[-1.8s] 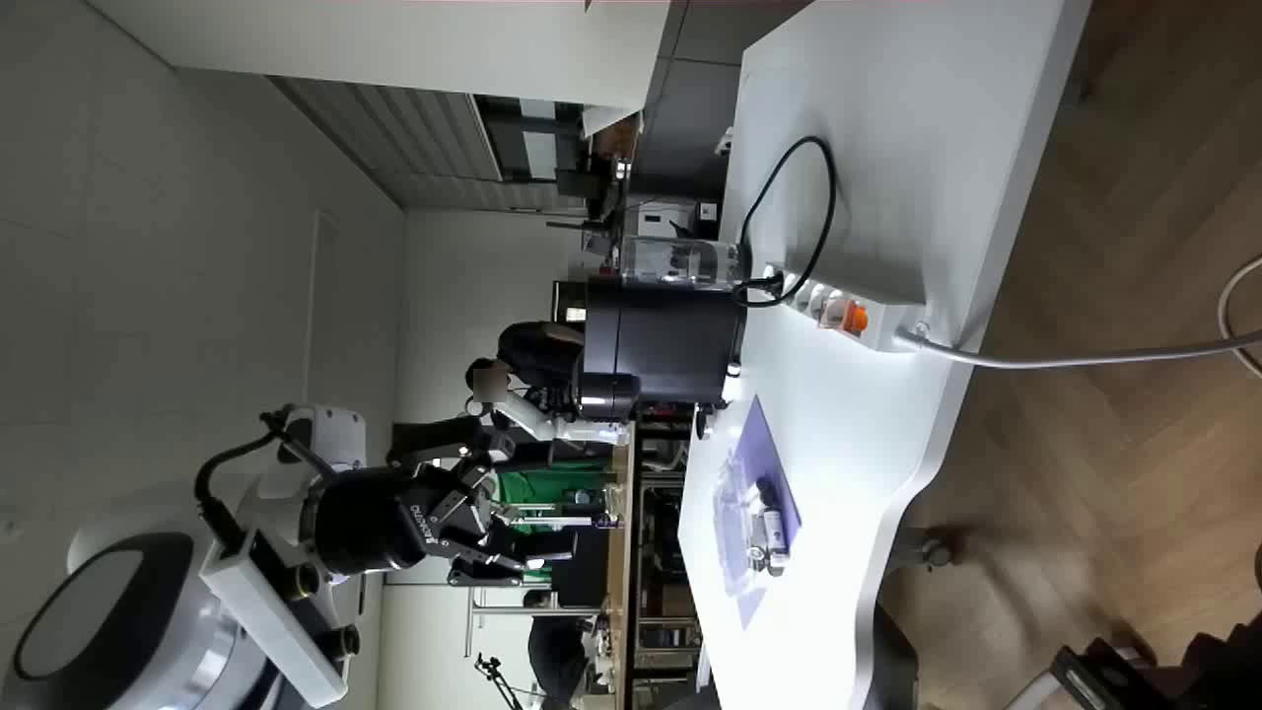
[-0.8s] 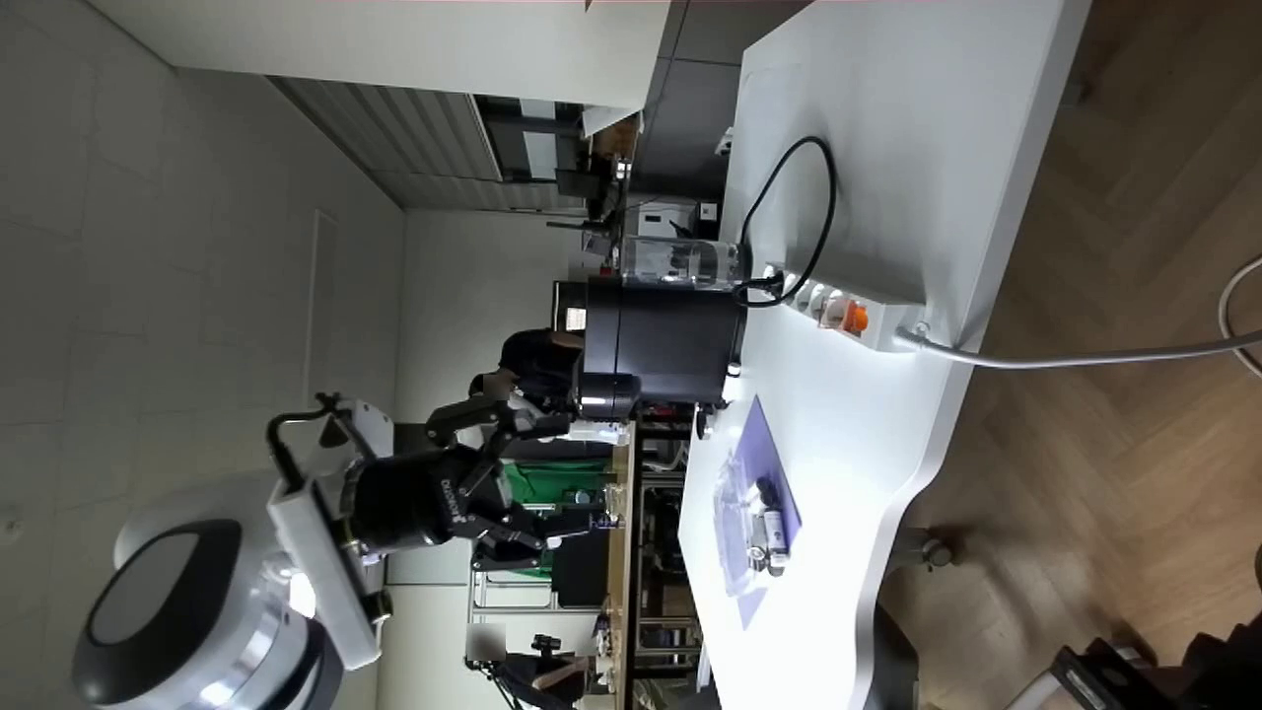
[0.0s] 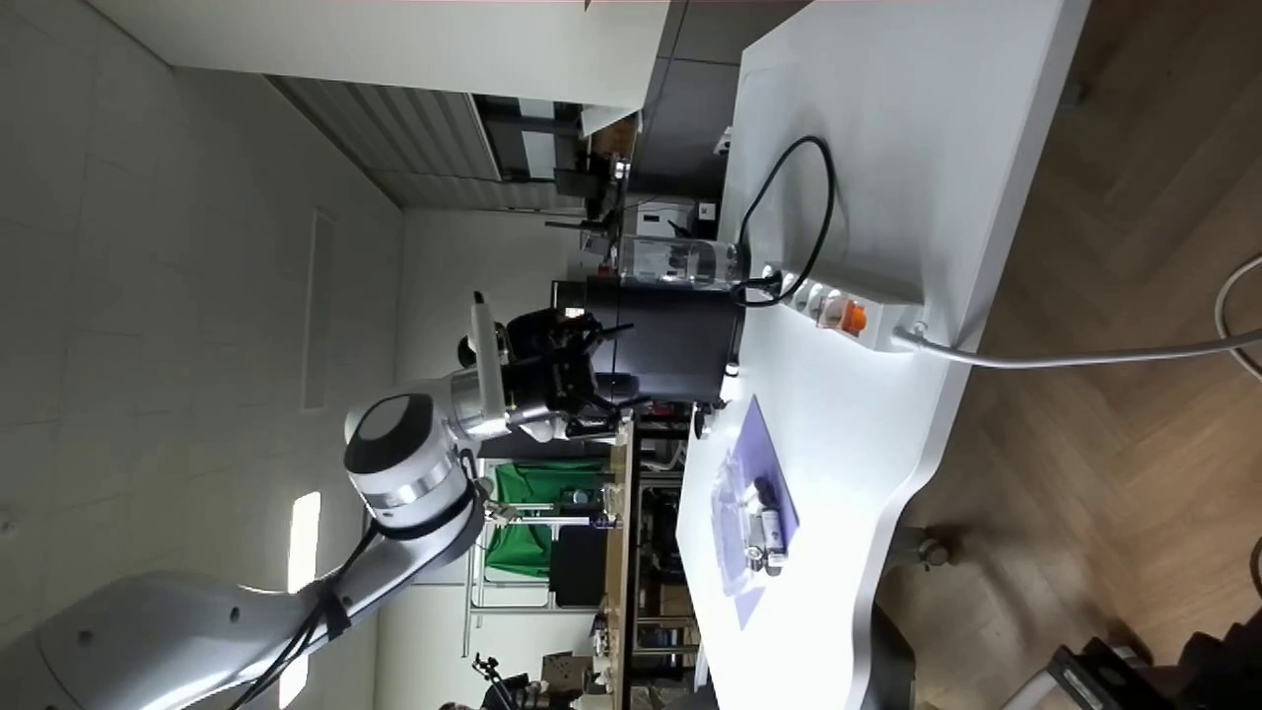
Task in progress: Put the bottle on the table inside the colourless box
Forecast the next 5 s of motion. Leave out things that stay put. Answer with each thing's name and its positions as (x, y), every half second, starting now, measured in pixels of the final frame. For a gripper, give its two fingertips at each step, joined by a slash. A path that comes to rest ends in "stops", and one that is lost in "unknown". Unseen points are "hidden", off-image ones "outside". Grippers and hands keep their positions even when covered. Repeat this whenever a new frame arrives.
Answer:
small white bottle: (732, 383) (732, 383) (732, 383) (732, 383) (732, 383) (732, 383) (732, 383) (734, 390) (737, 400) (731, 405) (687, 408)
gripper: (635, 329)/(651, 394) (630, 317)/(645, 373) (631, 317)/(646, 373) (673, 348)/(693, 391) (691, 371)/(718, 402) (700, 376)/(729, 403) (720, 380)/(748, 407) (727, 381)/(754, 409) (741, 387)/(751, 408) (739, 389)/(742, 400) (693, 390)/(694, 400)

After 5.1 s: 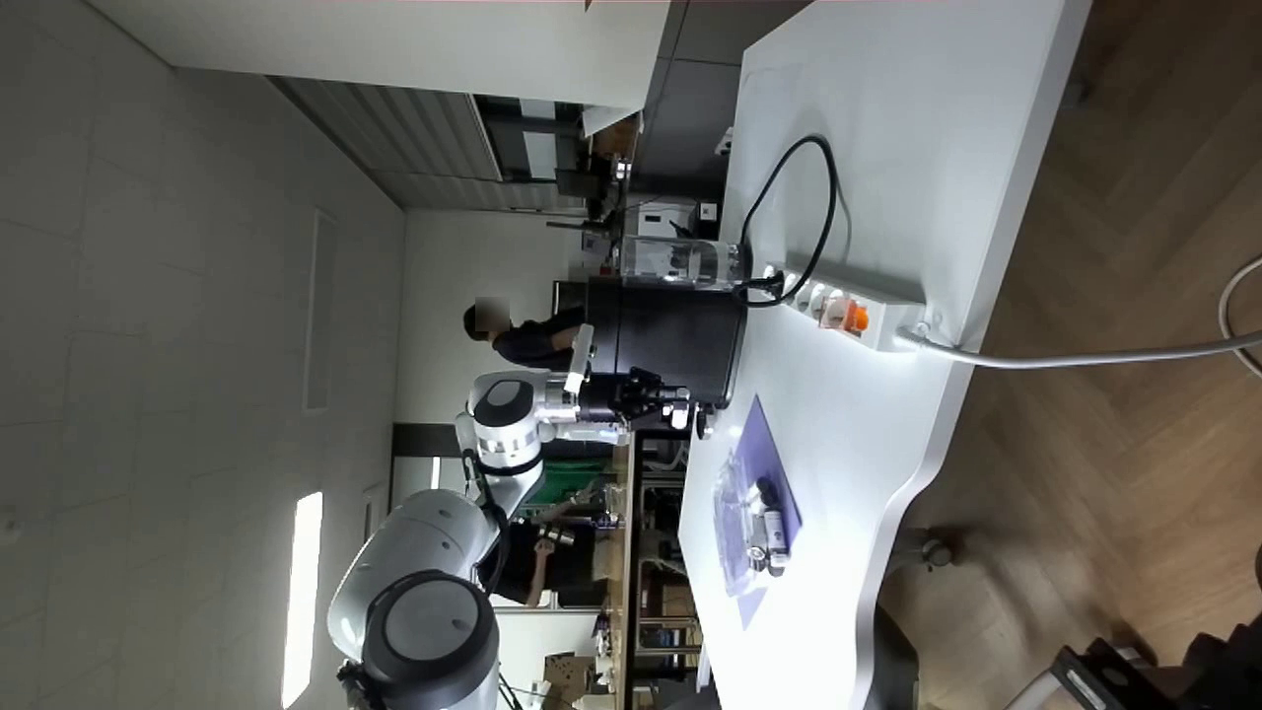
small white bottle: (680, 408) (680, 409) (680, 410) (711, 401) (728, 414) (729, 431) (727, 451) (724, 446) (720, 433) (719, 412) (722, 412)
gripper: (685, 392)/(686, 402) (669, 393)/(666, 403) (690, 392)/(686, 401) (721, 380)/(720, 389) (738, 395)/(736, 404) (741, 412)/(738, 421) (738, 437)/(731, 445) (736, 442)/(730, 450) (730, 415)/(727, 423) (728, 390)/(727, 397) (730, 391)/(729, 398)

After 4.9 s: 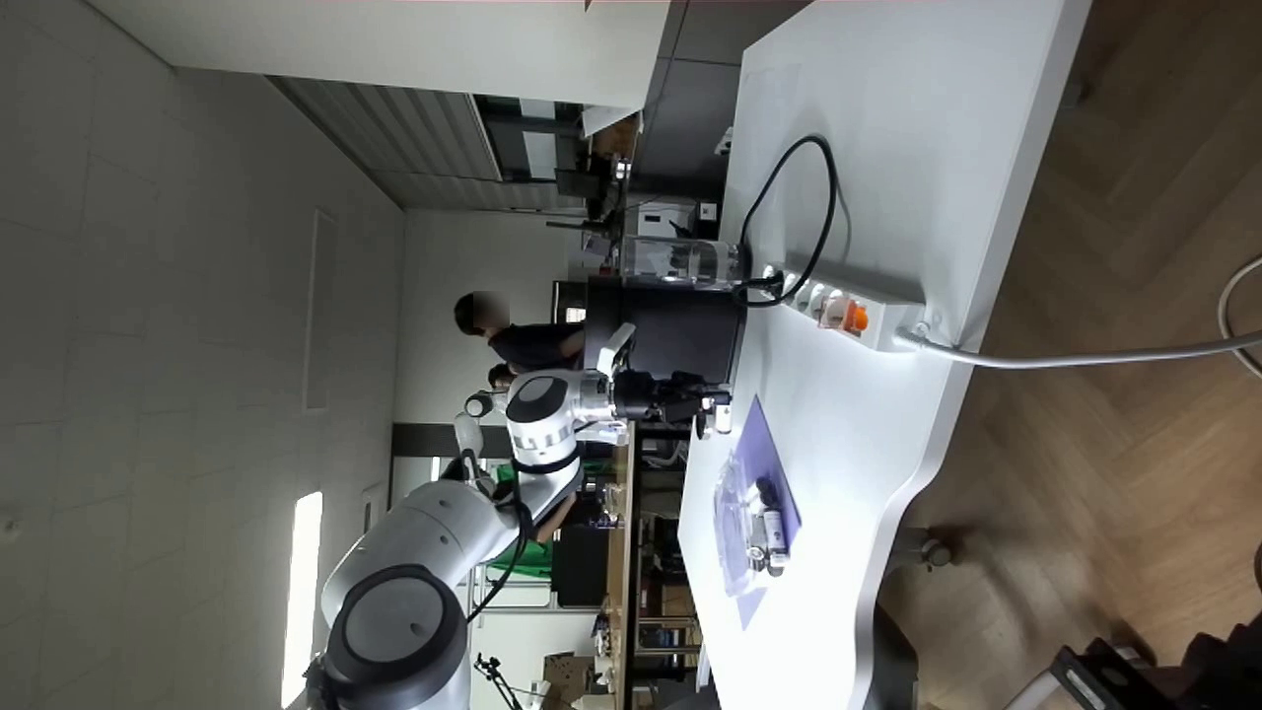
small white bottle: (722, 410) (722, 418) (726, 422) (731, 427) (735, 432) (729, 434) (723, 436) (717, 440) (716, 454) (714, 489) (725, 502)
gripper: (730, 390)/(729, 397) (730, 398)/(729, 404) (736, 401)/(735, 407) (740, 403)/(740, 410) (743, 409)/(743, 416) (736, 411)/(737, 417) (729, 415)/(730, 421) (721, 416)/(723, 422) (720, 430)/(722, 437) (720, 474)/(722, 482) (714, 480)/(717, 500)

